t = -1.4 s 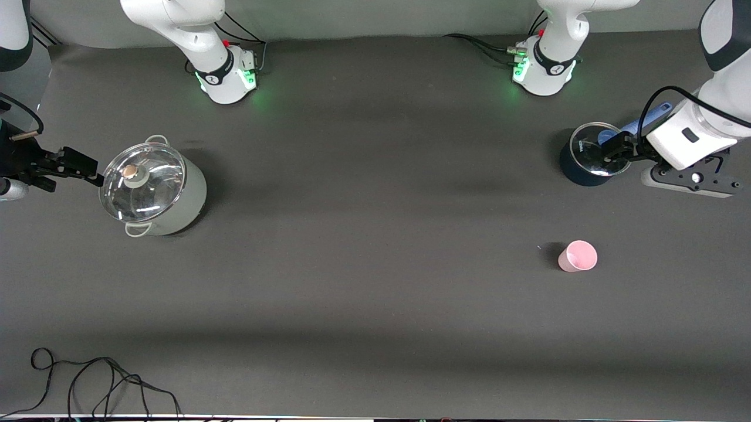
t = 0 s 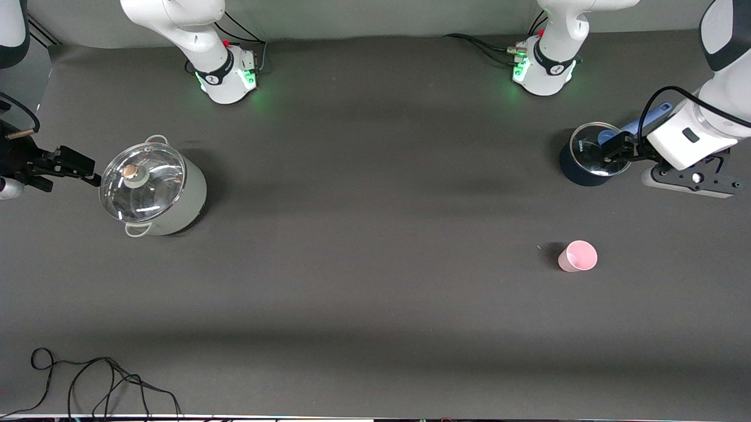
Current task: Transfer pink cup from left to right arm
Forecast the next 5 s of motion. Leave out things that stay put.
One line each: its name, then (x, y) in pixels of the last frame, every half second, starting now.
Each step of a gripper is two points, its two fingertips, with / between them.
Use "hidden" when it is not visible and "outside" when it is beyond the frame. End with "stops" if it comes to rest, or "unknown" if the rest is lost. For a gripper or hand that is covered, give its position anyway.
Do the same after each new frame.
robot's left gripper: (606, 164)/(653, 172) (605, 164)/(652, 172) (605, 163)/(652, 170) (618, 156)/(663, 177) (640, 148)/(667, 188) (658, 159)/(667, 202) (657, 189)/(662, 228) (637, 218)/(642, 249) (615, 228)/(623, 259) (599, 232)/(607, 263) (582, 236)/(590, 267)

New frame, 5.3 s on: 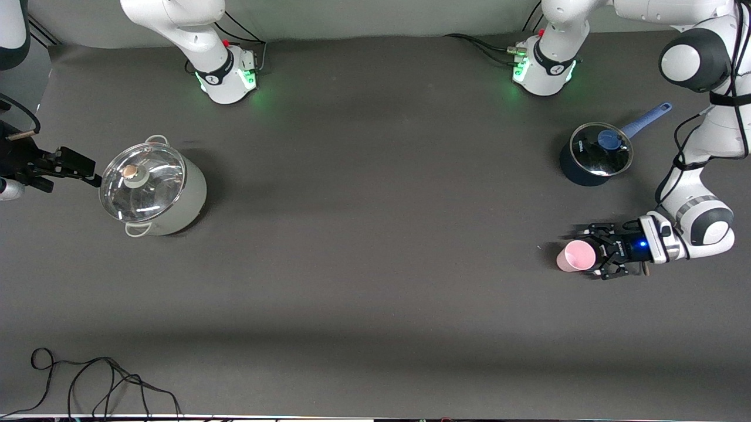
pink cup: (576, 256) (574, 257) (572, 258) (544, 266) (504, 278) (450, 276) (394, 272) (340, 256) (311, 240) (305, 234) (304, 233)
robot's left gripper: (575, 239)/(583, 270) (565, 244)/(573, 274) (558, 251)/(563, 273) (537, 253)/(540, 275) (488, 270)/(491, 293) (431, 284)/(437, 309) (374, 274)/(382, 300) (324, 258)/(337, 283) (291, 235)/(305, 260) stops
robot's right gripper: (54, 188)/(98, 183) (51, 187)/(96, 182) (50, 185)/(95, 180) (46, 184)/(91, 180) (46, 184)/(91, 180) (45, 174)/(84, 184) (50, 166)/(81, 186) (73, 168)/(106, 187) (143, 179)/(174, 202) (204, 179)/(231, 208) (251, 191)/(277, 222)

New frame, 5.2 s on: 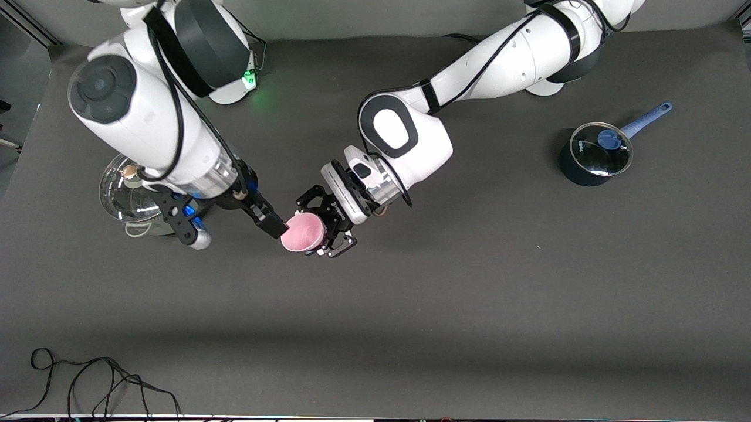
pink cup: (304, 232) (304, 232) (303, 232) (303, 232) (303, 234) (296, 240) (238, 265) (134, 278) (69, 273) (96, 280) (135, 289)
robot's left gripper: (288, 231)/(303, 256) (290, 232)/(305, 256) (289, 231)/(304, 256) (288, 231)/(304, 256) (288, 232)/(303, 256) (290, 230)/(311, 265) (307, 252)/(326, 290) (389, 281)/(397, 325) (468, 260)/(465, 303) (538, 234)/(534, 277) (601, 186)/(606, 232)
robot's right gripper: (257, 199)/(283, 230) (273, 207)/(299, 237) (280, 207)/(306, 234) (292, 219)/(297, 225) (293, 221)/(294, 222) (286, 226)/(287, 227) (235, 252)/(236, 253) (120, 278)/(121, 279) (29, 266)/(30, 266) (81, 289)/(82, 289) (119, 292)/(121, 291)

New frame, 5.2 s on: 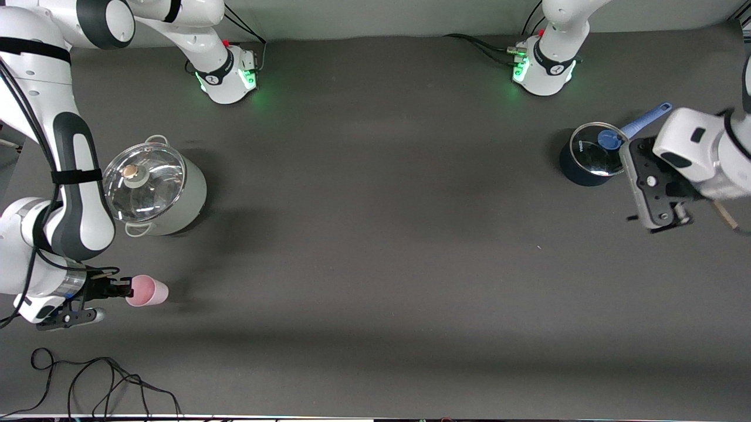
robot's left gripper: (616, 169)/(630, 216) (616, 164)/(655, 197) (631, 179)/(683, 193) (632, 181)/(685, 194) (627, 181)/(679, 194) (625, 178)/(677, 190) (628, 180)/(680, 188) (632, 182)/(683, 192) (642, 188)/(692, 200) (635, 187)/(686, 198) (624, 187)/(675, 200)
robot's right gripper: (129, 294)/(130, 293) (131, 295)/(132, 295) (128, 295)/(131, 295) (114, 298)/(137, 293) (83, 282)/(116, 274) (28, 234)/(66, 226) (12, 202)/(51, 196) (41, 195)/(83, 193) (43, 192)/(87, 192) (50, 194)/(94, 194) (50, 193)/(94, 193)

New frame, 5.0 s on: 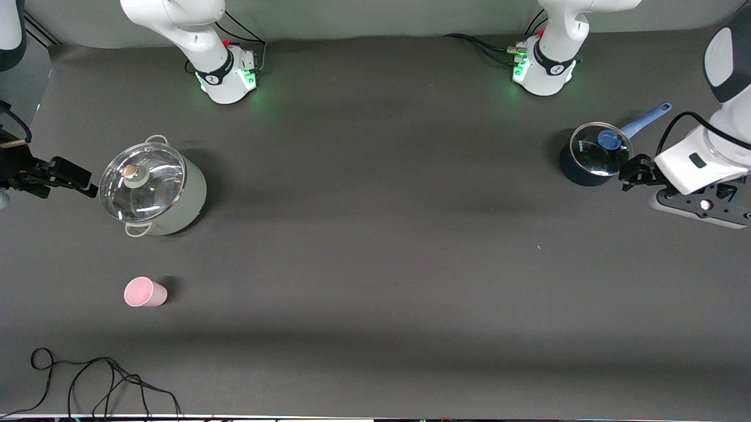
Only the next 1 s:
robot's left gripper: (626, 187)/(676, 200) (616, 182)/(666, 197) (623, 169)/(676, 184)

